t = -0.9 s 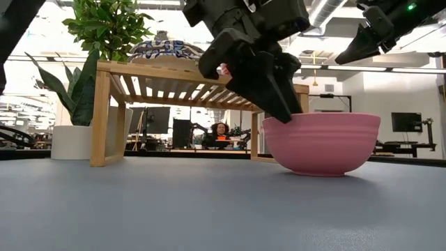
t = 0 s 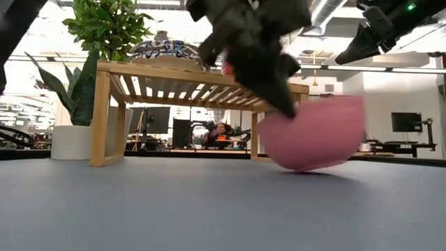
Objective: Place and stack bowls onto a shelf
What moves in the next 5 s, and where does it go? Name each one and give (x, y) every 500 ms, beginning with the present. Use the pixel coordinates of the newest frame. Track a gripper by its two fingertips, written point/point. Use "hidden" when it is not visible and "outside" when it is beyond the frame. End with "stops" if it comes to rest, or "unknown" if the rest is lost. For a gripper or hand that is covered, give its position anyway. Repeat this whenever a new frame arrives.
pink bowl: (311, 133) (323, 35) (278, 10) (256, 10) (251, 27) (246, 44) (248, 50) stops
robot's left gripper: (292, 120)/(292, 120) (302, 6)/(302, 6) outside (247, 8)/(247, 8) (236, 25)/(236, 25) (238, 35)/(238, 35) (240, 39)/(239, 39) (241, 19)/(240, 20) outside outside outside
robot's right gripper: (336, 60)/(339, 62) (336, 60)/(339, 62) (337, 62)/(340, 64) (337, 62)/(340, 64) (338, 64)/(341, 65) (338, 64)/(341, 65) (338, 64)/(341, 65) (331, 53)/(334, 55) (324, 34)/(327, 39) (367, 9)/(364, 19) (365, 21)/(365, 29)

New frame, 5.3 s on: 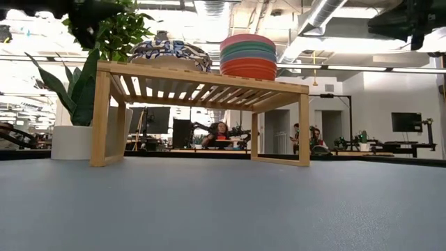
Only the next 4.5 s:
robot's left gripper: (123, 3)/outside (102, 27)/(96, 15) (103, 54)/(95, 43) (100, 55)/(91, 44) (98, 54)/(87, 42) stops
robot's right gripper: (367, 23)/(368, 31) (367, 33)/(369, 40) (355, 60)/(357, 67) (351, 89)/(354, 93) stops

